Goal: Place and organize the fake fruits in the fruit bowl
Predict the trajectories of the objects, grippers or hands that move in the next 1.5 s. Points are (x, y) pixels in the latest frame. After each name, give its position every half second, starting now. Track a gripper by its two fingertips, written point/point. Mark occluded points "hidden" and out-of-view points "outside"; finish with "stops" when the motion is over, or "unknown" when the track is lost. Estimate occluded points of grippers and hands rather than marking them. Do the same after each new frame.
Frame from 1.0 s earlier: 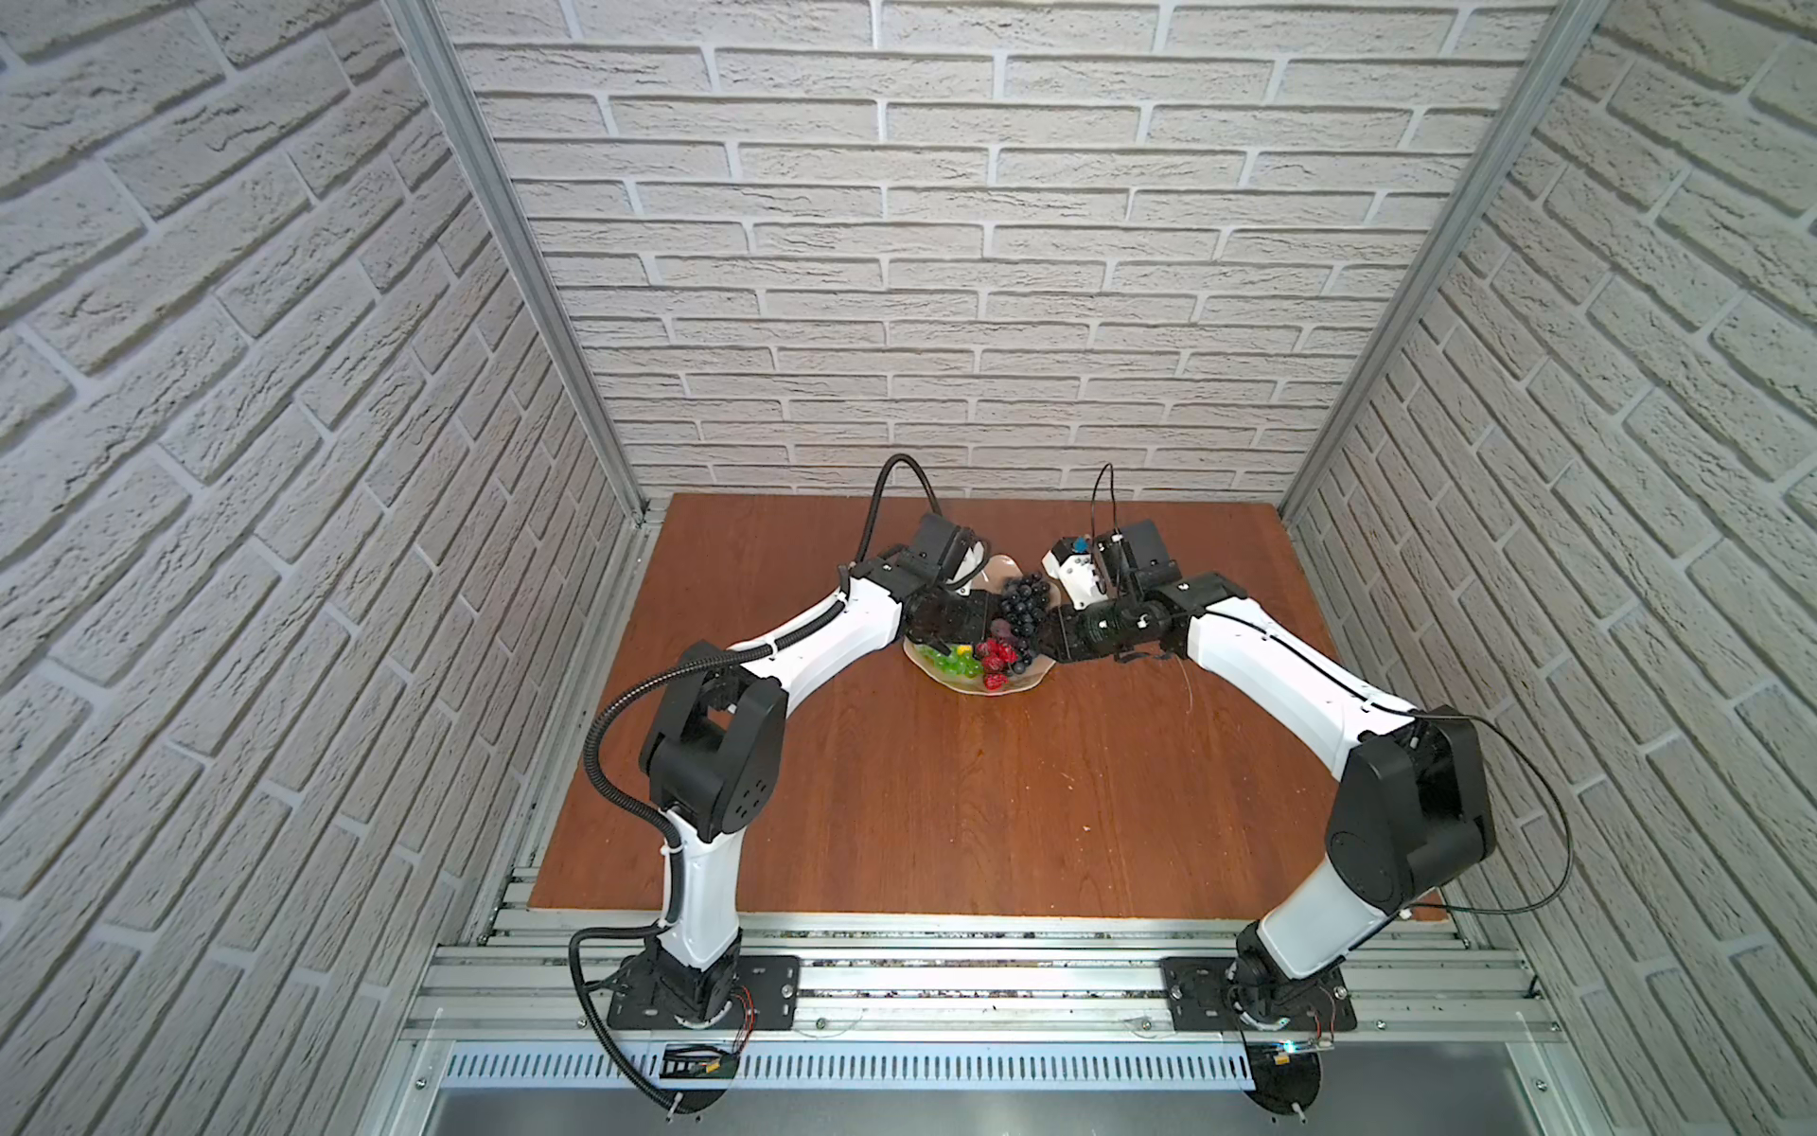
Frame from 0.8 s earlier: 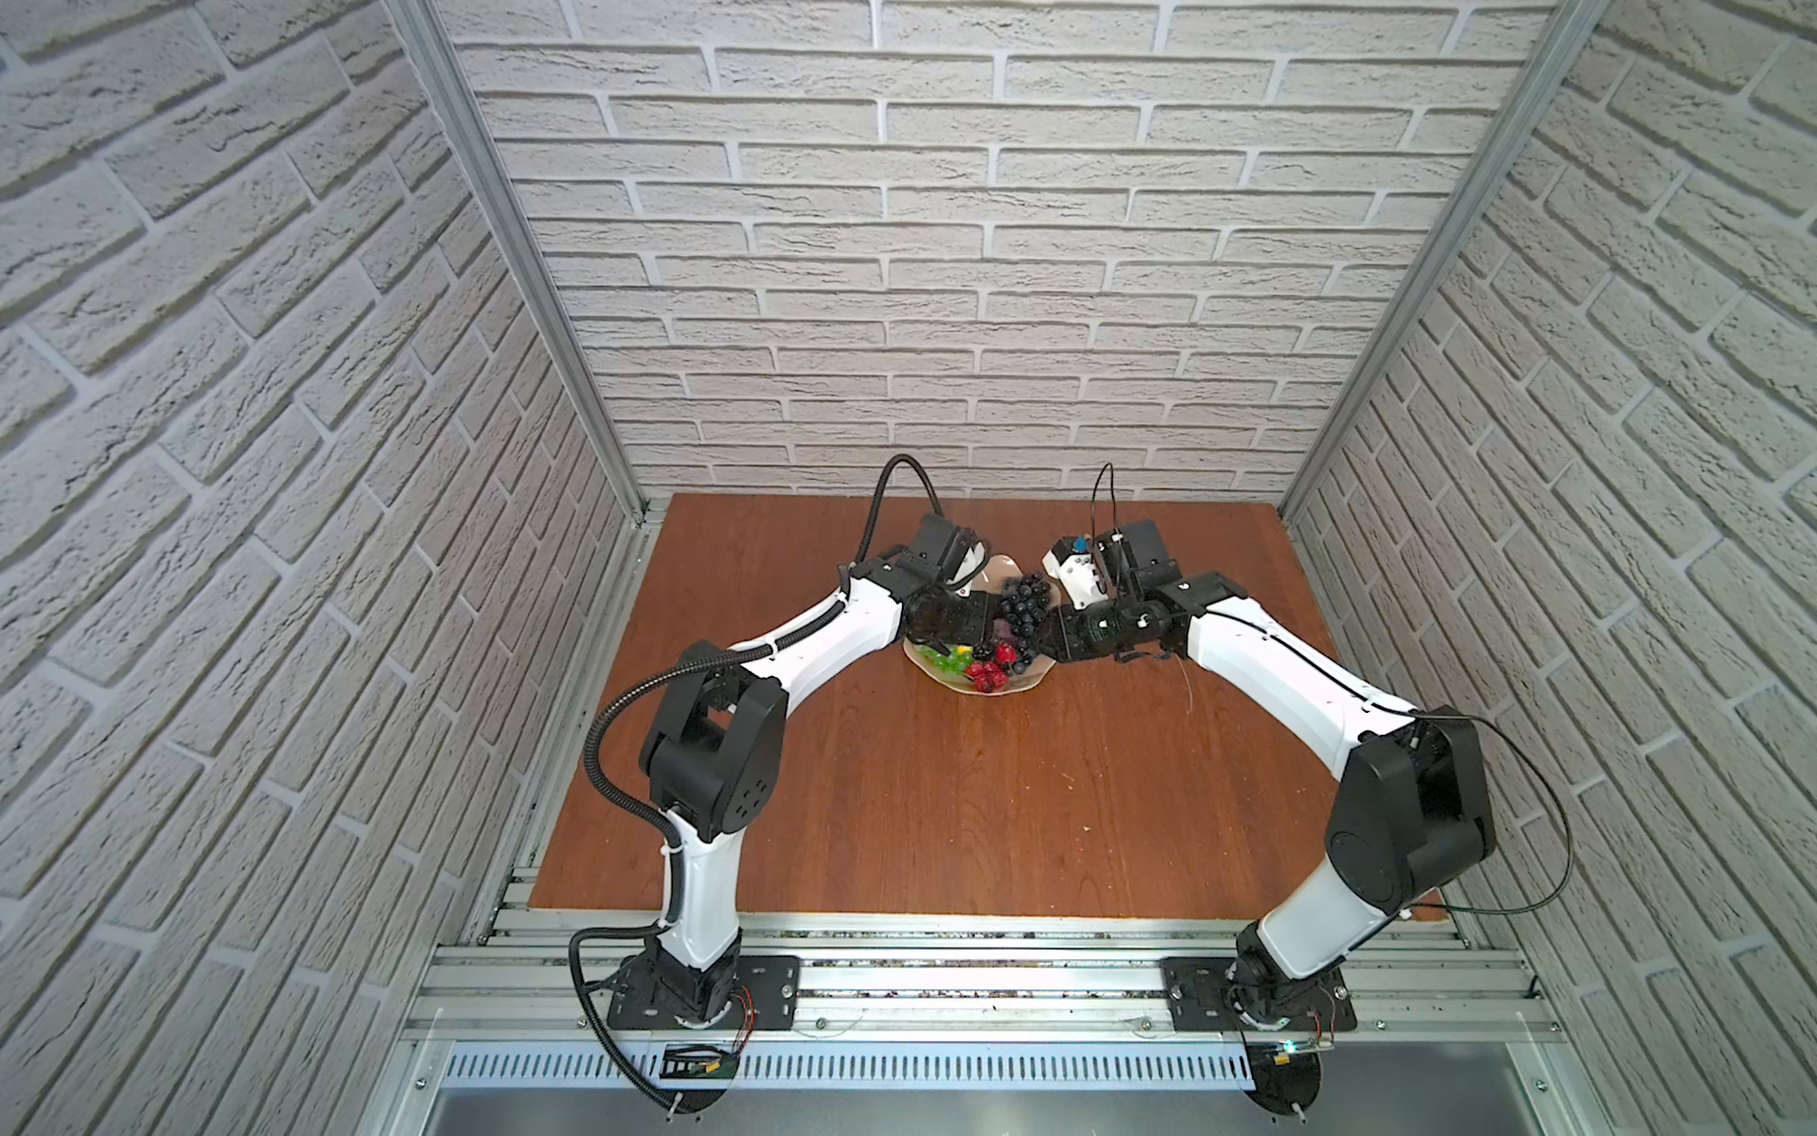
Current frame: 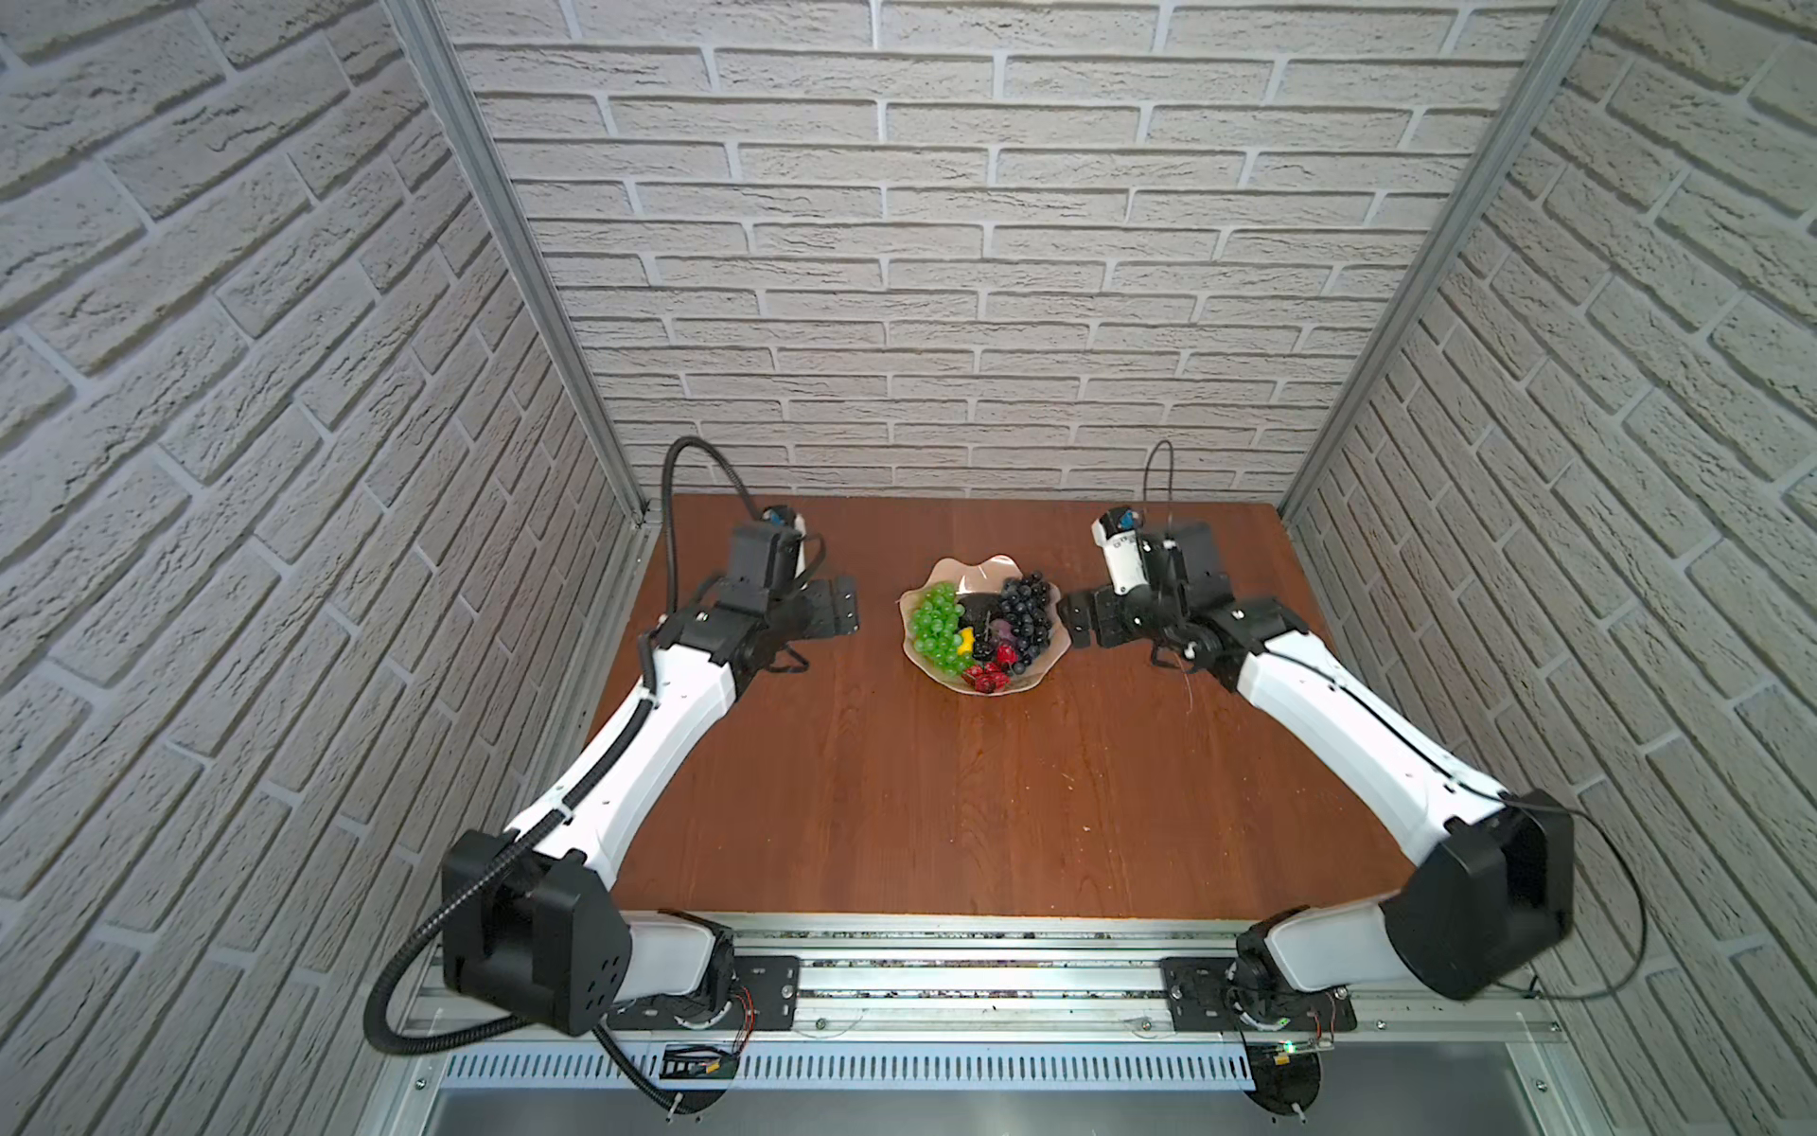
left gripper: (857, 585)/(857, 628) (775, 690)/(775, 730) (769, 676)/(769, 716) (767, 670)/(767, 710)
right gripper: (1062, 599)/(1067, 642) (1144, 670)/(1144, 710) stops

